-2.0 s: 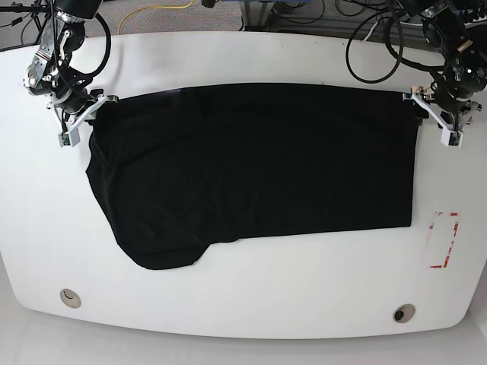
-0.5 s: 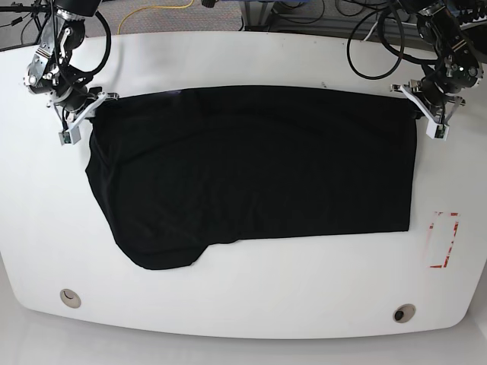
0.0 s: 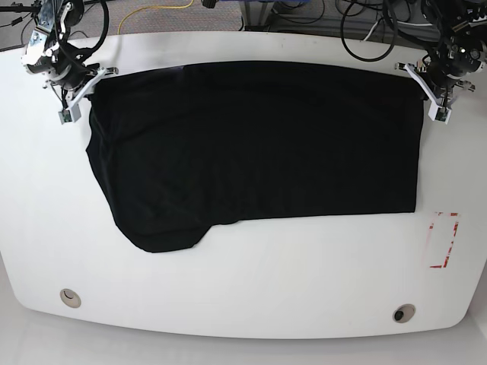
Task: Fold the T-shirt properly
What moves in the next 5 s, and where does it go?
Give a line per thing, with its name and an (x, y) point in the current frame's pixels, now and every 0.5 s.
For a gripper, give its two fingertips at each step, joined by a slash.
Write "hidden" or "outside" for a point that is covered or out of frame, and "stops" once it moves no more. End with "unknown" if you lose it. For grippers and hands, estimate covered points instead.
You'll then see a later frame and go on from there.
black T-shirt: (248, 148) (246, 136) (248, 129) (249, 124) stops
robot's left gripper: (421, 101)/(419, 100) (427, 95)/(425, 94) (428, 84)/(423, 82) (438, 90)/(419, 84) (446, 108)/(425, 102) (456, 128)/(436, 122) (461, 134)/(441, 128) (464, 134)/(443, 128) (462, 135)/(442, 129) (444, 128)/(423, 121) (445, 129)/(425, 122)
robot's right gripper: (98, 95)/(95, 96) (89, 76)/(86, 76) (95, 71)/(77, 73) (106, 82)/(75, 87) (141, 87)/(112, 93) (154, 64)/(136, 68) (165, 65)/(155, 67) (171, 91)/(161, 93) (160, 107)/(150, 110) (193, 90)/(185, 93) (237, 71)/(229, 76)

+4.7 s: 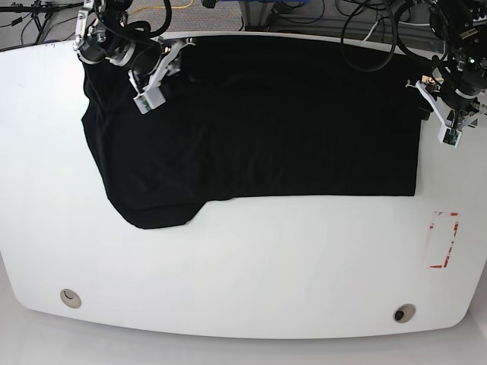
robot's left gripper: (444, 129)/(424, 122) (450, 131)/(430, 124) (461, 129)/(440, 123) (457, 130)/(437, 123) (455, 150)/(435, 144) (453, 193)/(424, 186) (449, 218)/(418, 212) (452, 215)/(421, 209) (453, 212)/(423, 206) (451, 205)/(425, 203) (438, 189)/(414, 190)
robot's right gripper: (211, 78)/(203, 81) (249, 75)/(241, 80) (255, 94)/(247, 99) (239, 117)/(231, 123) (185, 136)/(176, 141) (129, 185)/(107, 189) (116, 212)/(93, 212) (120, 203)/(99, 200) (133, 207)/(114, 204) (130, 205)/(128, 205) (131, 205)/(129, 204)

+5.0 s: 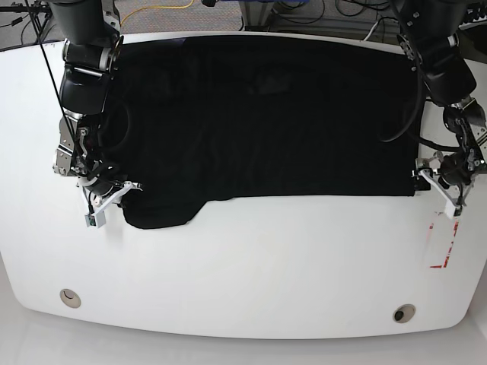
black T-shirt: (249, 124) (249, 124) (249, 124) (249, 124) (252, 130) (254, 136) (256, 126) (259, 117) (263, 107) (264, 100) (268, 97)
robot's left gripper: (438, 189)/(414, 190) (425, 193)/(402, 195) (415, 199)/(396, 200) (403, 198)/(400, 198) (412, 215)/(410, 215) (418, 216)/(417, 216) (414, 199)/(413, 198) (421, 193)/(419, 192) (426, 181)/(425, 181) (425, 166)/(423, 166) (443, 160)/(425, 151)
robot's right gripper: (131, 205)/(129, 204) (131, 205)/(129, 204) (131, 205)/(129, 204) (131, 205)/(129, 204) (122, 213)/(120, 213) (115, 213)/(113, 214) (103, 187)/(101, 187) (105, 152)/(103, 152) (114, 126)/(112, 126) (117, 113)/(111, 114) (124, 110)/(103, 114)

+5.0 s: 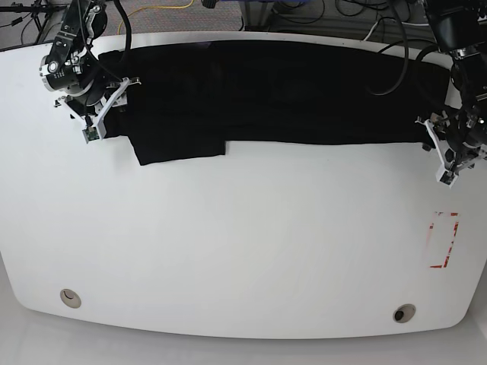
black T-shirt: (268, 97) (268, 97) (268, 97) (268, 97) (253, 115) (246, 121) stops
robot's left gripper: (443, 160)/(425, 151) (450, 178)/(429, 166) (435, 152)/(415, 141) (430, 132)/(420, 128) (411, 150)/(402, 144) (403, 159)/(393, 153) (427, 179)/(406, 169) (439, 196)/(416, 185) (445, 195)/(422, 184) stops
robot's right gripper: (124, 110)/(103, 114) (121, 136)/(100, 137) (147, 136)/(131, 137) (147, 113)/(141, 113) (125, 134)/(120, 133) (118, 142)/(110, 142) (127, 179)/(94, 181) (136, 184)/(104, 185) (142, 184)/(115, 184) (146, 181)/(135, 182) (143, 178)/(142, 178)

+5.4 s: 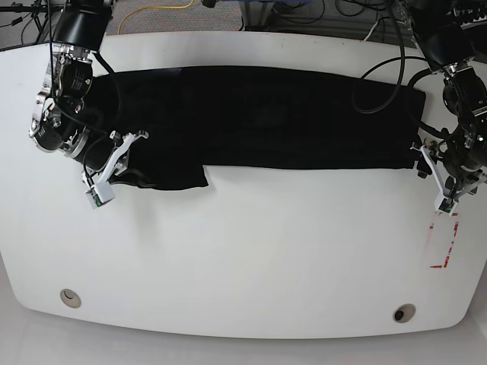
robot's left gripper: (442, 188)/(420, 178) (440, 189)/(418, 179) (435, 189)/(414, 178) (448, 185)/(426, 178) (436, 173)/(417, 170) (426, 167)/(407, 164) (415, 159)/(407, 158) (419, 155)/(416, 154) (432, 148)/(428, 146) (443, 165)/(426, 160) (426, 151)/(407, 148)
robot's right gripper: (156, 182)/(155, 182) (181, 137)/(180, 138) (205, 99)/(187, 122) (175, 124)/(162, 135) (166, 125)/(157, 130) (167, 120)/(158, 125) stops

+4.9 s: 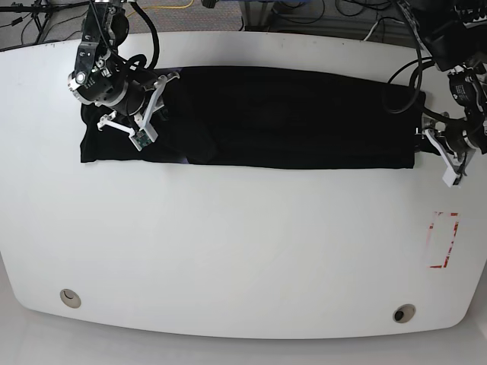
robot's left gripper: (428, 154)/(409, 150) (418, 149)/(404, 146) (415, 148)/(410, 147) (438, 141)/(433, 139) (445, 136)/(440, 134) (443, 155)/(424, 151) (423, 137)/(406, 135) (407, 139)/(393, 136) (395, 135)/(393, 135) (403, 135)/(401, 134) (410, 135)/(407, 135)
robot's right gripper: (167, 119)/(159, 124) (167, 119)/(158, 124) (167, 119)/(158, 124) (167, 121)/(158, 125) (167, 121)/(158, 126) (167, 121)/(159, 126) (172, 120)/(163, 125) (173, 120)/(164, 125) (152, 132)/(142, 136) (131, 130)/(124, 131) (130, 131)/(124, 130)

